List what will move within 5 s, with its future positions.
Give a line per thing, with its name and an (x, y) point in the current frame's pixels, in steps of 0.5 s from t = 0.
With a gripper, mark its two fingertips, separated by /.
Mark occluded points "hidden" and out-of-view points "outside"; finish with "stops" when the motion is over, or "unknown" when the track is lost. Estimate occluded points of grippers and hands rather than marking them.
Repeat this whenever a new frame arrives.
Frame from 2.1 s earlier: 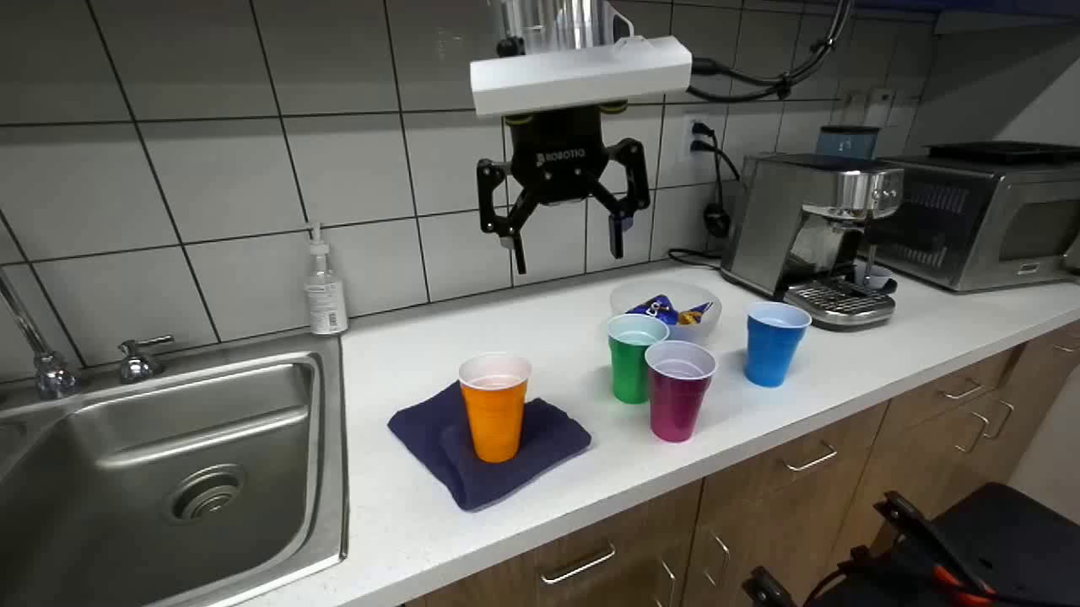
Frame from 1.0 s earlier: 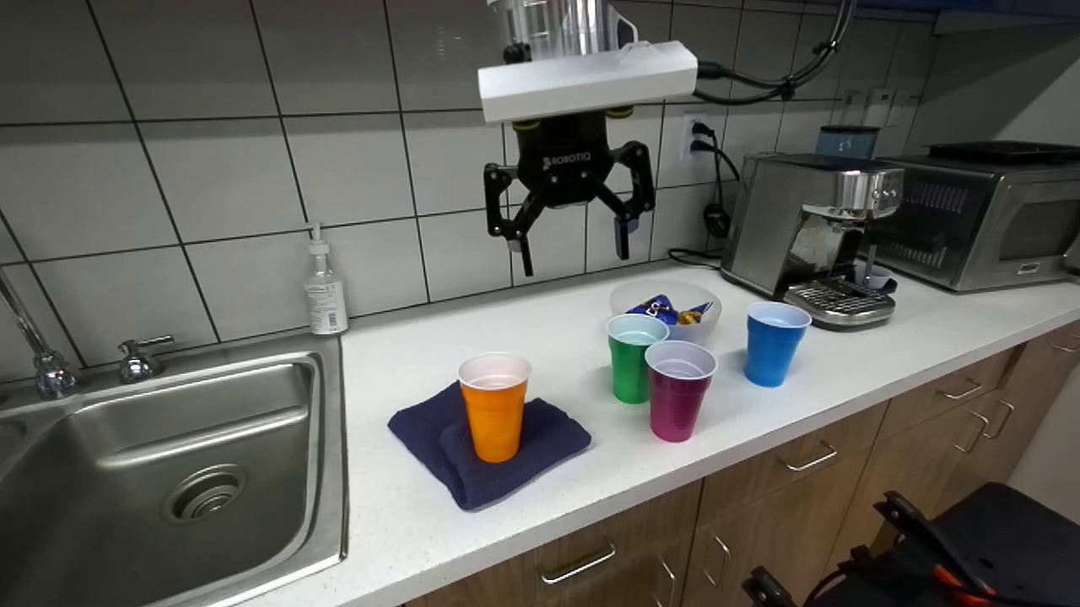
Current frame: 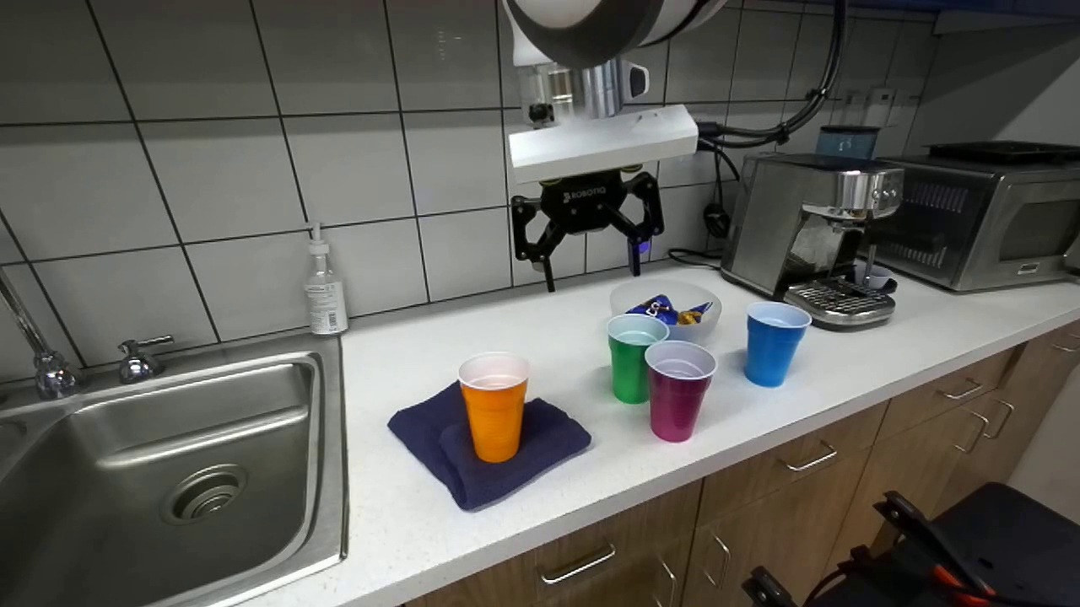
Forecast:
gripper: (630, 270)/(554, 287) (636, 282)/(566, 299) (636, 292)/(569, 308) (632, 291)/(566, 304) (635, 296)/(570, 310) (640, 311)/(578, 325) (637, 318)/(577, 330) (637, 331)/(579, 341) (628, 345)/(588, 350) (612, 348)/(605, 349) (610, 345)/(607, 345)

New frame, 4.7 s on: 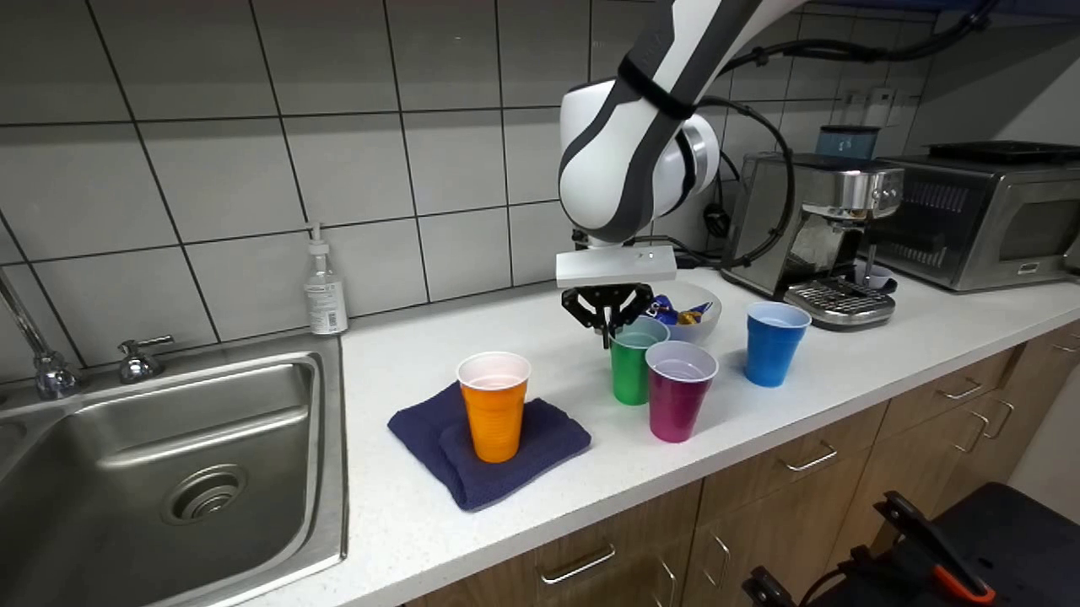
green plastic cup: (636, 359) (633, 356) (627, 351) (617, 344) (605, 332) (600, 313) (612, 299) (624, 285) (640, 278) (666, 292) (692, 305)
gripper: (611, 346)/(608, 346) (608, 344)/(605, 344) (602, 338)/(599, 338) (593, 331)/(590, 331) (583, 319)/(580, 319) (574, 296)/(572, 296) (575, 270)/(572, 270) (593, 257)/(590, 257) (615, 258)/(611, 258) (644, 273)/(640, 273) (662, 285)/(658, 286)

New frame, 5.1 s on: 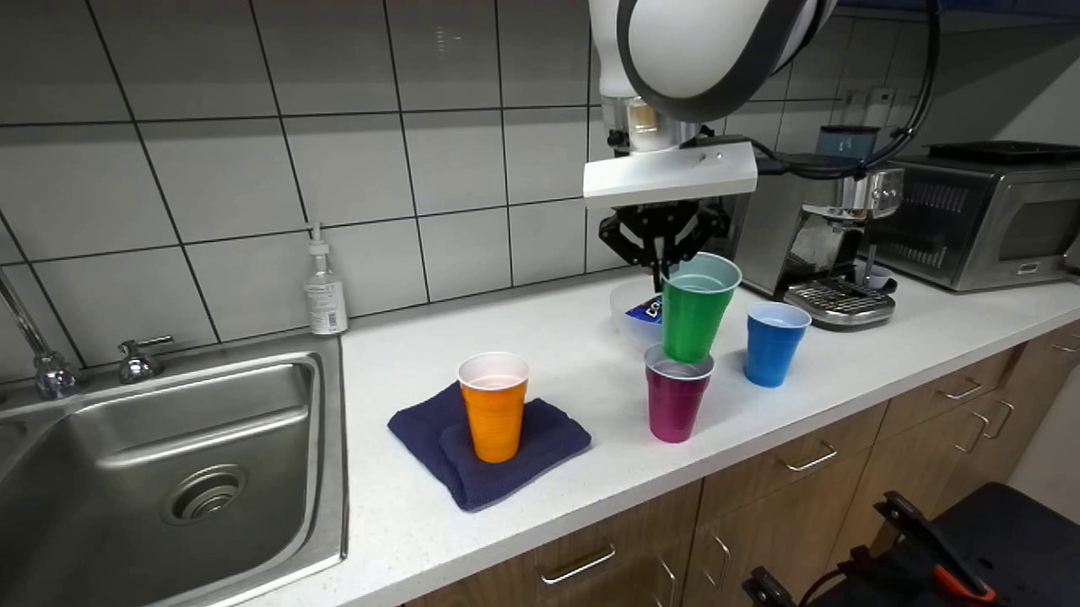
green plastic cup: (695, 307) (697, 313) (699, 318) (699, 324) (695, 332) (690, 339) (688, 345) (687, 349) (682, 370) (678, 384) (678, 384)
gripper: (663, 287)/(660, 287) (669, 293)/(665, 293) (669, 297)/(666, 298) (667, 304)/(663, 304) (664, 310)/(660, 310) (660, 318)/(656, 319) (657, 328)/(653, 328) (659, 329)/(655, 329) (674, 326)/(634, 330) (677, 311)/(609, 317) (645, 307)/(578, 313)

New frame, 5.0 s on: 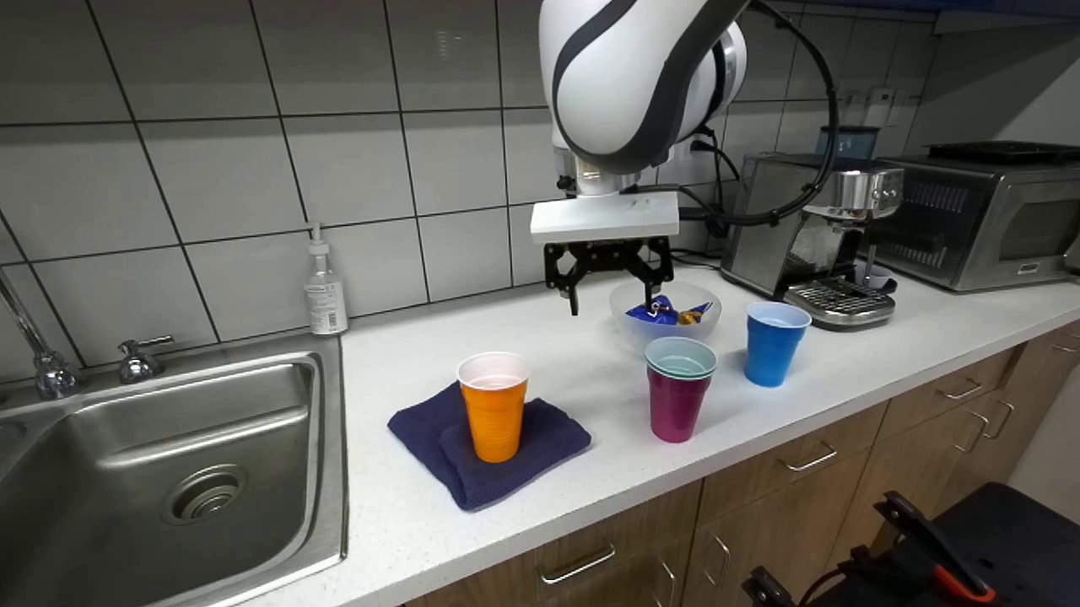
orange plastic cup: (494, 406) (494, 406) (494, 406) (494, 406) (494, 406) (494, 406) (492, 403) (488, 399) (482, 382) (487, 345) (516, 321)
gripper: (645, 307)/(578, 313) (603, 314)/(536, 318) (580, 322)/(513, 326) (563, 340)/(496, 345) (559, 357)/(492, 362) (552, 371)/(485, 376) (536, 384)/(493, 387) (516, 387)/(512, 387) (509, 370)/(508, 370) (513, 331)/(512, 331) (543, 309)/(541, 309)

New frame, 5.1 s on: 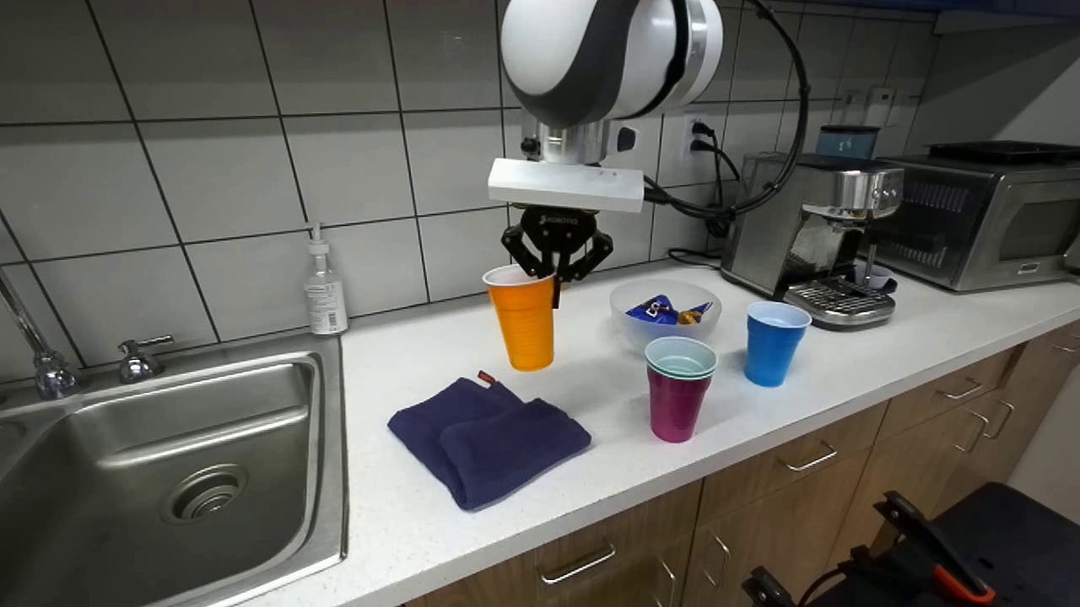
orange plastic cup: (525, 315) (577, 306) (621, 309) (645, 308) (650, 307) (653, 302) (656, 297) (678, 305) (699, 304) (710, 306) (709, 310)
gripper: (553, 305)/(552, 305) (605, 293)/(604, 293) (652, 297)/(650, 297) (676, 299)/(675, 299) (679, 299)/(678, 298) (679, 294)/(678, 294) (689, 288)/(687, 288) (712, 296)/(710, 296) (734, 295)/(733, 295) (745, 296)/(743, 296) (744, 299)/(743, 299)

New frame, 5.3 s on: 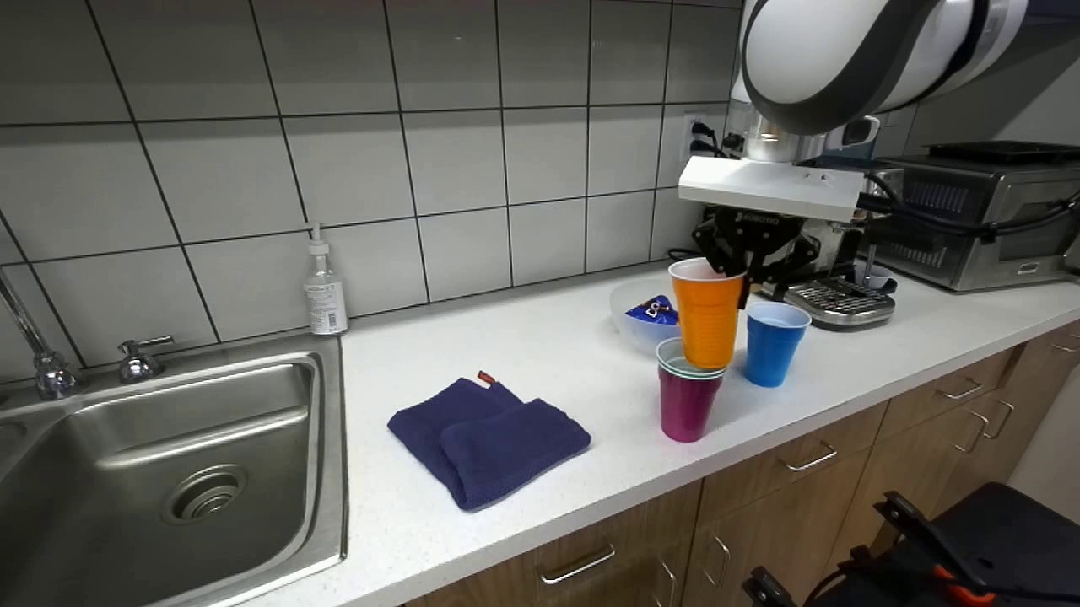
orange plastic cup: (709, 312) (702, 321) (695, 331) (688, 339) (682, 343) (678, 345) (675, 347) (678, 352) (683, 360) (684, 368) (686, 376)
gripper: (741, 304)/(739, 303) (735, 313)/(734, 313) (727, 324)/(725, 323) (719, 334)/(718, 334) (711, 340)/(709, 339) (702, 339)/(700, 338) (702, 342)/(701, 342) (706, 348)/(705, 347) (713, 355)/(712, 355) (724, 355)/(704, 350) (746, 346)/(686, 331)

